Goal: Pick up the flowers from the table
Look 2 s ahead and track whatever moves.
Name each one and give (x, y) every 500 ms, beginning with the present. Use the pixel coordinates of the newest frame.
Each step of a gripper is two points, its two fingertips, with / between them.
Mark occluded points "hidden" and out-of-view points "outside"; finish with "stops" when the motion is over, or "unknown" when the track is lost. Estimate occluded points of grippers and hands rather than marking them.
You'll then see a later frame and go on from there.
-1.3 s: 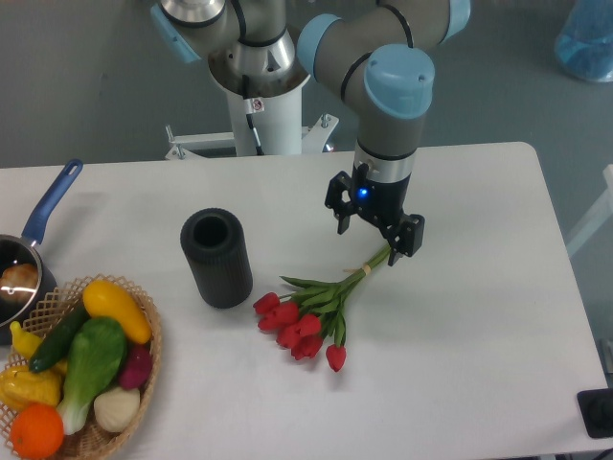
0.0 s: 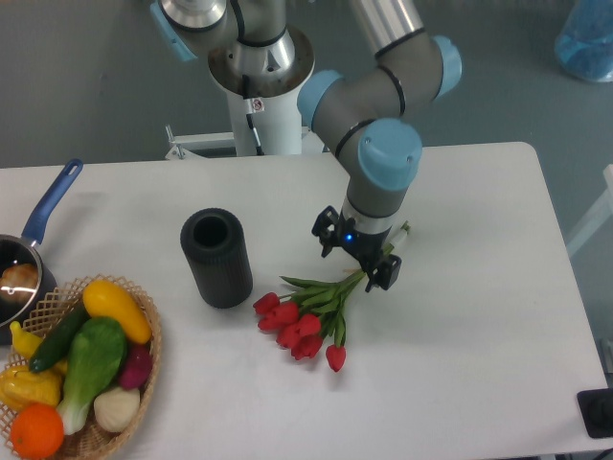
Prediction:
bouquet of red tulips: (327, 302) (327, 302) (326, 302) (330, 303) (346, 301)
gripper: (368, 285)/(327, 253) (355, 308)/(317, 276) (345, 320)/(315, 294) (327, 310)/(327, 310) (360, 302)/(360, 302)

